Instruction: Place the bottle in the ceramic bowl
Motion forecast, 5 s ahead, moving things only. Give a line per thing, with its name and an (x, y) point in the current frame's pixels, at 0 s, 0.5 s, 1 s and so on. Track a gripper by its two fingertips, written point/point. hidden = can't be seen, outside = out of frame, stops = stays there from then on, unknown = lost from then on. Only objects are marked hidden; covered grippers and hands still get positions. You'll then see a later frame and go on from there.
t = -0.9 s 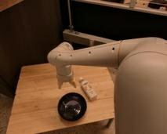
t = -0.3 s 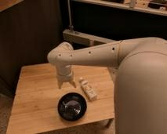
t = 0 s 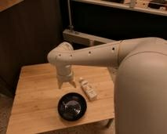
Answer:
robot's right gripper: (59, 87)/(75, 86) (59, 87)/(75, 86) (59, 87)/(75, 86) (59, 87)/(75, 86) (61, 86)/(77, 84) (74, 75)/(89, 73) (80, 71)/(94, 69) (80, 74)/(94, 71) (81, 82)/(93, 79) (77, 87)/(89, 84) (77, 89)/(89, 85)

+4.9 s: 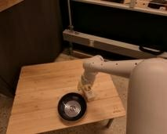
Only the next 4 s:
small white-capped bottle: (87, 90) (86, 90) (85, 89) (85, 88) (79, 83) (69, 89) (68, 97) (70, 103) (70, 105)
robot's right gripper: (77, 89)/(89, 85) (77, 90)/(89, 86) (78, 90)/(87, 88) (82, 87)/(84, 87) (79, 80)/(80, 80) (66, 86)/(68, 85) (58, 101)/(70, 95) (59, 104)/(75, 95) (58, 102)/(73, 94)

